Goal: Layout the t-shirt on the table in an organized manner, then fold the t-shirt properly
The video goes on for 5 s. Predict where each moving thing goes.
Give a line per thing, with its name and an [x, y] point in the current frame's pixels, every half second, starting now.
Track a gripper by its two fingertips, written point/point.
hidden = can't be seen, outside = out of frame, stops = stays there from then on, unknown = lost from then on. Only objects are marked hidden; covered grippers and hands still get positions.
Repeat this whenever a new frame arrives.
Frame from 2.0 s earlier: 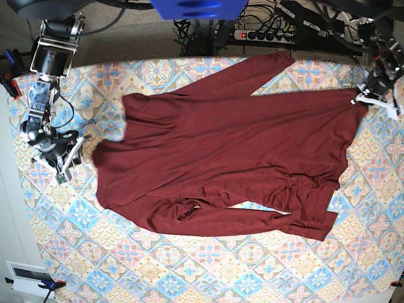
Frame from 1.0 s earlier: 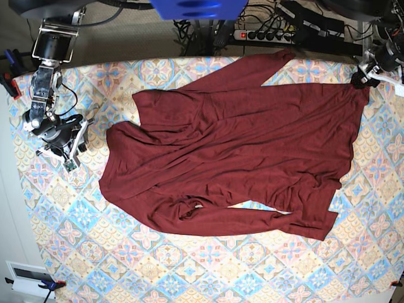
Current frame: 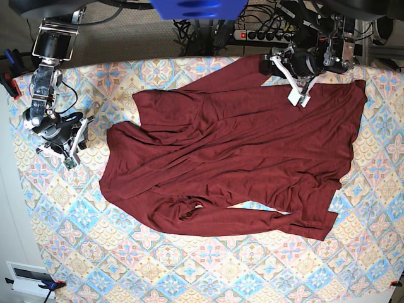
robot's left gripper: [275, 73]/[260, 69] [263, 71]/[262, 71] [304, 91]/[304, 91] [342, 109]/[342, 109] [347, 110]/[347, 110] [347, 110]/[346, 110] [347, 110]/[347, 110] [347, 110]/[346, 110] stops
robot's right gripper: [82, 143]/[76, 146] [82, 143]/[76, 146] [83, 143]/[77, 146] [107, 136]/[101, 140] [108, 119]/[97, 127] [115, 138]/[103, 144] [112, 137]/[100, 143] [103, 127]/[91, 131] [113, 124]/[102, 126] [123, 131]/[112, 132] [111, 130]/[110, 130]

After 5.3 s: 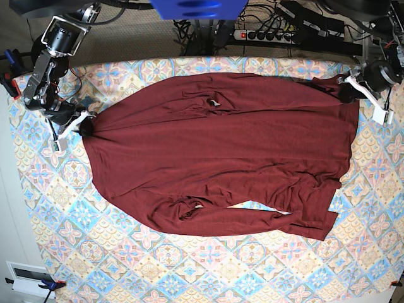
robot's left gripper: [342, 102]/[341, 102] [350, 100]/[349, 99] [350, 113]/[349, 113] [328, 104]/[328, 104] [348, 91]/[337, 88] [351, 80]/[340, 80] [341, 78]/[330, 80] [329, 84]/[325, 85] [329, 87]/[328, 87] [356, 95]/[355, 95] [352, 113]/[351, 113]
robot's right gripper: [91, 128]/[90, 128] [81, 130]/[79, 130] stops

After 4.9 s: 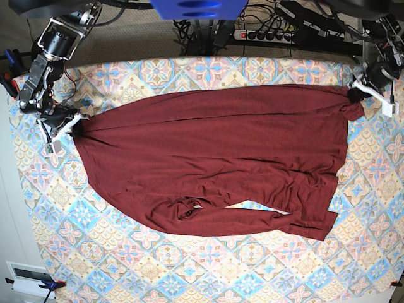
dark red long-sleeved shirt: [227, 157] [222, 160] [220, 168] [216, 170] [216, 172] [216, 174] stops
robot's left gripper: [352, 103]/[351, 103] [349, 131]/[348, 132] [359, 132]/[358, 133] [361, 141]/[360, 142] [366, 152]/[366, 153] [349, 161]/[349, 161] [324, 153]/[323, 153] [343, 132]/[332, 133] [314, 140]/[303, 143] [321, 132]/[314, 138] [327, 134]/[323, 143]
robot's right gripper: [81, 129]/[80, 129] [79, 134]/[78, 134] [79, 136]/[78, 136] [70, 132]/[69, 132] [67, 144]/[66, 144] [63, 156]/[62, 156] [68, 149]/[67, 149] [77, 156]/[71, 156] stops

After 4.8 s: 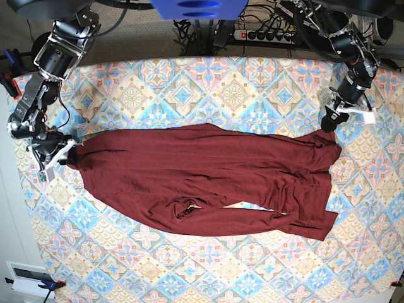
dark red long-sleeved shirt: [218, 176] [218, 176] [217, 176] [218, 171] [219, 170] [219, 170] [219, 170] [222, 168] [223, 152] [220, 136] [220, 129]
robot's left gripper: [330, 123]/[325, 130] [322, 144]/[319, 154] [318, 150]/[317, 151] [333, 140]/[333, 141] [333, 140]/[333, 141] [333, 140]/[332, 141] [333, 140]/[332, 142] [337, 130]/[336, 131] [344, 113]/[343, 114] [348, 103]/[347, 104] [347, 90]/[347, 91]
robot's right gripper: [75, 157]/[69, 157] [76, 155]/[70, 155] [74, 147]/[68, 147] [70, 141]/[61, 142] [82, 119]/[74, 120] [97, 130]/[84, 130] [98, 131]/[89, 131] [102, 134]/[101, 134] [89, 105]/[88, 105] [78, 92]/[77, 92] [76, 86]/[75, 86]

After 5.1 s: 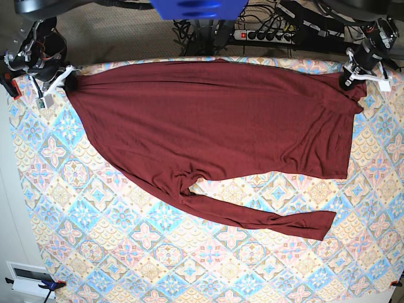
robot's left gripper: [346, 89]/[346, 90] [349, 88]/[348, 89] [340, 87]/[338, 88] [342, 79]/[335, 85] [350, 95]/[342, 101] [350, 97]/[342, 103] [342, 104]/[334, 109] stops
robot's right gripper: [74, 83]/[73, 83] [71, 96]/[70, 96] [71, 96]/[65, 97] [76, 105]/[69, 107] [108, 100]/[101, 105] [94, 104]/[87, 109] [107, 90]/[101, 95] [110, 73]/[101, 88] [114, 70]/[107, 84] [111, 74]/[111, 75] [99, 65]/[99, 65]

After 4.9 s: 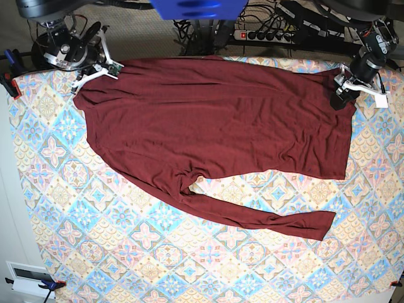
robot's left gripper: [343, 104]/[335, 110] [343, 104]/[335, 110] [344, 102]/[335, 108] [344, 102]/[336, 107] [345, 102]/[336, 107] [345, 101]/[336, 107] [345, 102]/[336, 107] [342, 95]/[335, 101] [342, 95]/[335, 101] stops
robot's right gripper: [103, 68]/[102, 68] [93, 67]/[93, 68] [97, 97]/[97, 98] [99, 126]/[98, 126] [100, 119]/[98, 121] [119, 73]/[115, 80] [146, 76]/[143, 84] [165, 75]/[161, 87] [172, 86]/[170, 98] [173, 78]/[171, 87] [169, 100]/[168, 102]

